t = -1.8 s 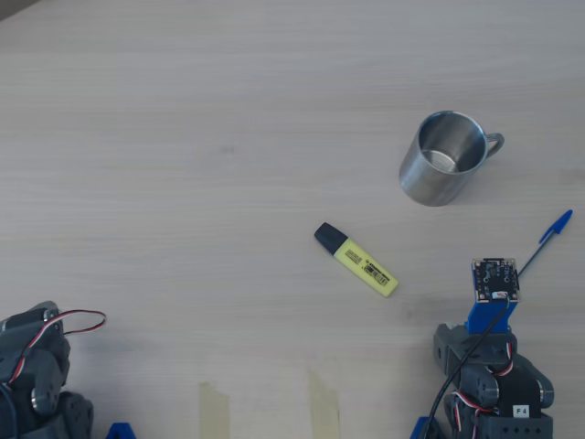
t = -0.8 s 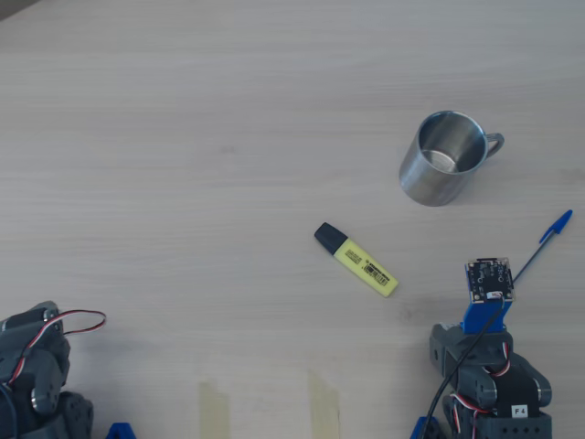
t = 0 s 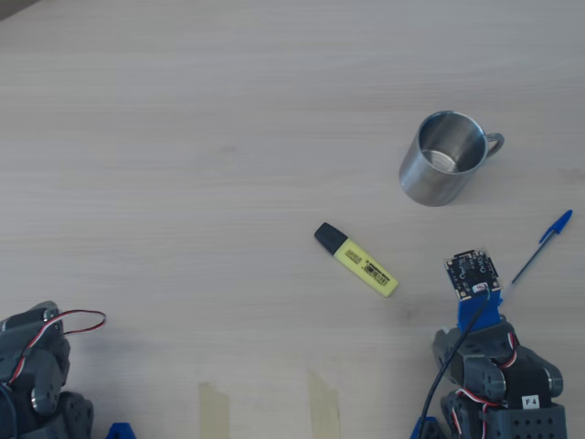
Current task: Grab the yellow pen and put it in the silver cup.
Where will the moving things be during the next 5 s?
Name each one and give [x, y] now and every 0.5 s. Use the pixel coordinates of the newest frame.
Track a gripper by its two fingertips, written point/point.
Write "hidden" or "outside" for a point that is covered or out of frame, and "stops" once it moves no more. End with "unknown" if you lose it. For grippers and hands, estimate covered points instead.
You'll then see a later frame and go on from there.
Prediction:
gripper: [443, 314]/[457, 321] [440, 309]/[460, 318] [430, 288]/[451, 293] [406, 266]/[428, 268] [378, 257]/[400, 256] [365, 252]/[386, 250] [354, 255]/[375, 252] [340, 256]/[361, 253] [337, 259]/[356, 256] [337, 258]/[356, 255] [336, 258]/[350, 256]

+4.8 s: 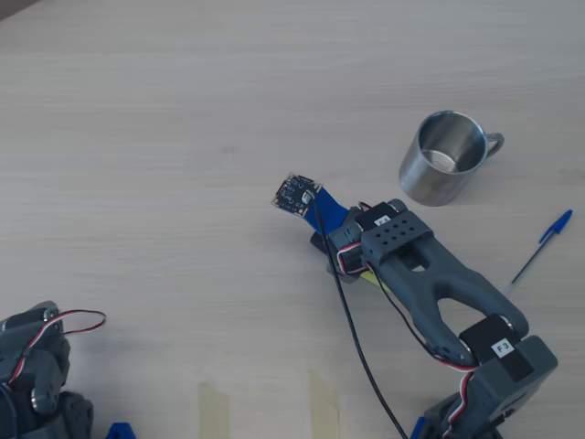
yellow highlighter with black cap: [354, 262] [351, 262] [347, 262] hidden [324, 206] [338, 181] [342, 181] [346, 181] [353, 181] [359, 181] [407, 163]
gripper: [337, 258]/[350, 256] [335, 259]/[349, 257] [328, 251]/[343, 248] [313, 223]/[327, 220] [308, 188]/[322, 185] [318, 167]/[333, 163] [328, 162]/[341, 157] [338, 174]/[348, 169] [339, 174]/[346, 171] [358, 168]/[365, 167] [407, 148]/[414, 149]

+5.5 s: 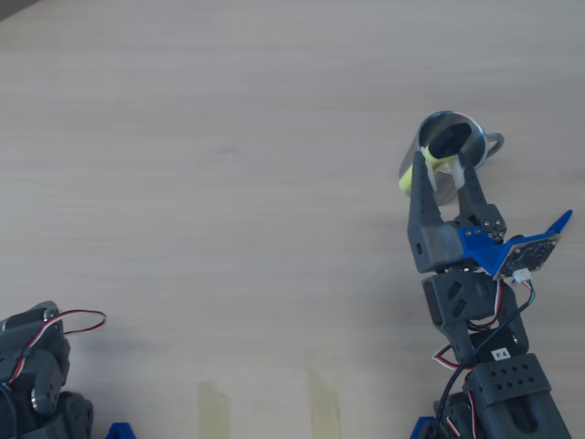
yellow highlighter with black cap: [435, 157] [461, 153] [473, 154] [474, 142] [475, 131] [477, 121] [473, 117] [468, 118] [465, 122] [463, 126] [461, 131]
gripper: [434, 141]/[441, 143] [468, 136]/[475, 139] [472, 138]/[480, 143] [469, 117]/[477, 122] [481, 107]/[490, 113] [473, 100]/[481, 106] [468, 98]/[477, 104] [464, 97]/[473, 103] [459, 105]/[467, 111] [456, 109]/[464, 116] [455, 113]/[463, 119]

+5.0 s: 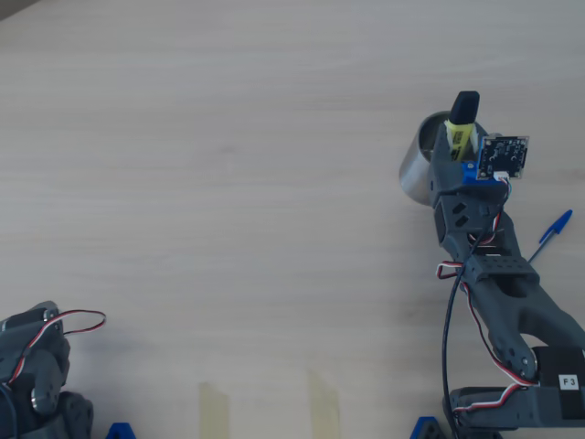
yellow highlighter with black cap: [461, 131] [459, 136] [456, 145] [454, 153] stops
gripper: [455, 113]/[463, 119] [440, 113]/[452, 121] [433, 96]/[454, 108] [448, 107]/[473, 118] [461, 130]/[484, 138] [478, 160]/[500, 169] [474, 177]/[493, 188] [462, 195]/[480, 207] [447, 232]/[462, 248] [440, 268]/[450, 279] [439, 300]/[441, 302]

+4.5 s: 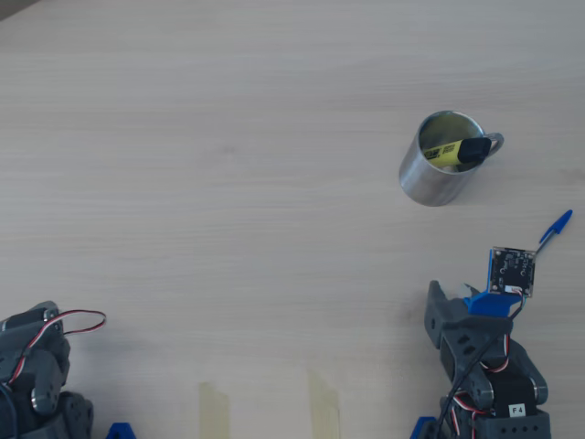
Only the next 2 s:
gripper: [440, 268]/[450, 279] [439, 300]/[441, 302] [442, 311]/[444, 313] stops

